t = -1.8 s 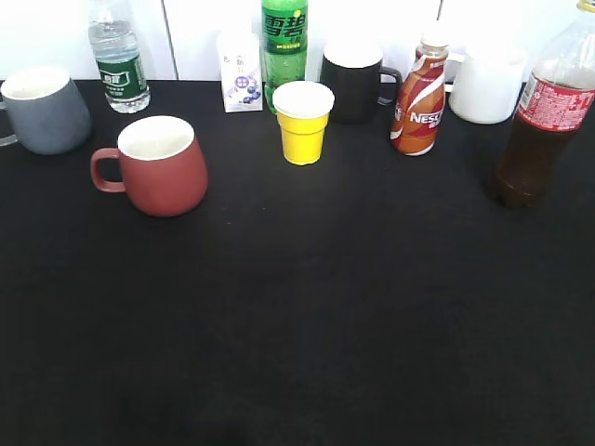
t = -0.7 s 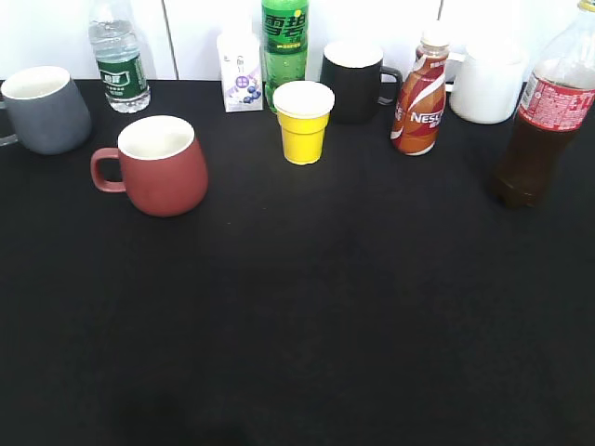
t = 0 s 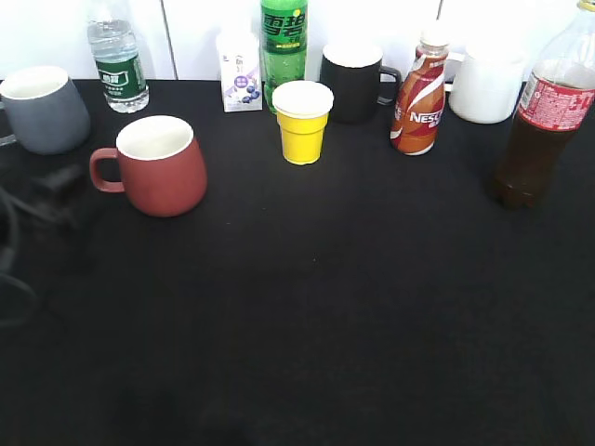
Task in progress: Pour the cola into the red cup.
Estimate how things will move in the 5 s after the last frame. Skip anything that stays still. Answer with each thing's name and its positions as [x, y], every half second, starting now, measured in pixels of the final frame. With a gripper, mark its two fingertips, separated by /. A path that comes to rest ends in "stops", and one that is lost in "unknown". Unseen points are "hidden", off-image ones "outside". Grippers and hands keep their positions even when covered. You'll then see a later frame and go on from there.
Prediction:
red mug: [157, 166] [157, 166] [156, 166] [148, 154] [174, 161] [197, 169] [196, 172] [196, 173] [196, 173] [247, 197] [337, 175]
cola bottle with red label: [550, 110] [550, 110] [550, 110] [550, 110] [550, 110] [550, 110] [550, 110] [550, 110] [554, 104] [546, 82] [547, 44]
robot's left gripper: [20, 172]/[73, 177] [58, 179]/[105, 183] [81, 161]/[120, 166] [122, 145]/[126, 147] [98, 64]/[103, 67] [174, 129]/[178, 131] [173, 132]/[177, 135] [173, 133]/[177, 136] [173, 133]/[177, 136] [195, 149]/[199, 153] [327, 119]/[331, 123]
robot's right gripper: outside outside outside outside outside outside [570, 176]/outside [501, 167]/[554, 169] [500, 145]/[537, 146] [501, 142]/[533, 142] [507, 60]/[544, 43]

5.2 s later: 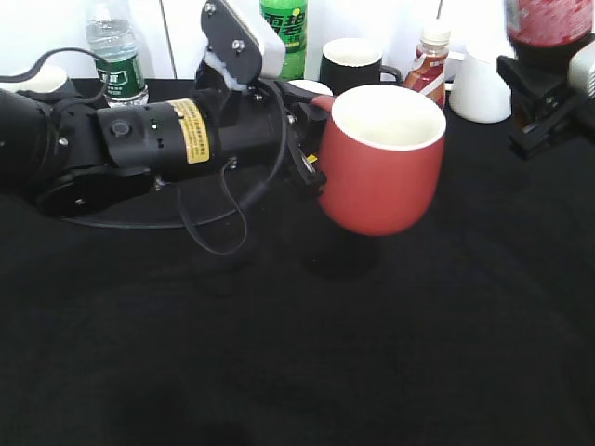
red mug: [377, 158] [361, 145] [348, 140] [353, 148] [354, 146] [354, 146] [354, 146] [354, 148] [339, 147] [276, 138] [212, 129]
cola bottle with red label: [549, 28] [520, 40] [513, 35] [497, 36] [491, 45] [489, 49] [489, 48] [490, 44] [495, 41] [515, 28] [534, 16]
robot's left gripper: [344, 109]/[348, 114] [325, 106]/[329, 109] [312, 103]/[316, 106] [320, 107]/[324, 111] [321, 104]/[325, 108] [321, 104]/[325, 107] [321, 104]/[325, 107] [321, 104]/[325, 108] [320, 107]/[325, 110] [291, 76]/[296, 79] [170, 85]/[175, 87]
robot's right gripper: [507, 63]/[545, 40] [509, 70]/[542, 33] [518, 57]/[547, 19] [515, 41]/[538, 0] [516, 40]/[537, 0] [517, 40]/[536, 0] [520, 37]/outside [522, 32]/outside [522, 30]/outside [490, 35]/[522, 21] [491, 33]/[522, 23]

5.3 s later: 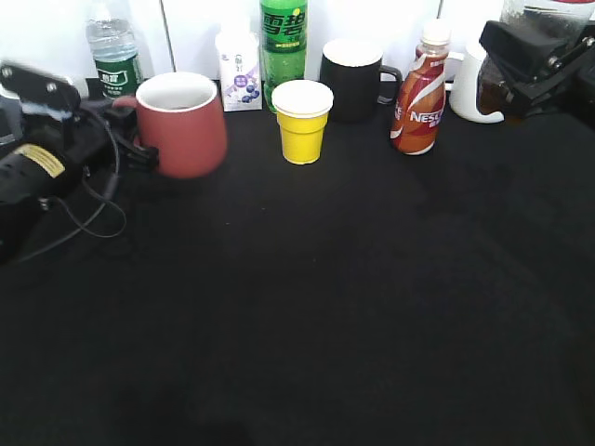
red mug: [177, 125] [190, 135] stops
cola bottle with red label: [545, 9] [545, 9] [544, 16] [538, 57] [519, 93] [523, 96] [532, 104] [535, 107] stops
robot's left gripper: [135, 103]/[140, 104] [150, 118]/[156, 120] [116, 142]/[136, 146] [76, 76]/[101, 84] [81, 77]/[106, 85] [86, 78]/[110, 87] [86, 77]/[111, 86] [86, 77]/[111, 86] [58, 121]/[83, 127] outside outside
robot's right gripper: [491, 33]/[522, 23] [491, 33]/[522, 23] [491, 33]/[522, 23] [483, 124]/[512, 118] [478, 134]/[506, 128] [473, 137]/[506, 131] [479, 163]/[522, 158] [482, 179]/[532, 173] [531, 187]/[592, 184] outside outside

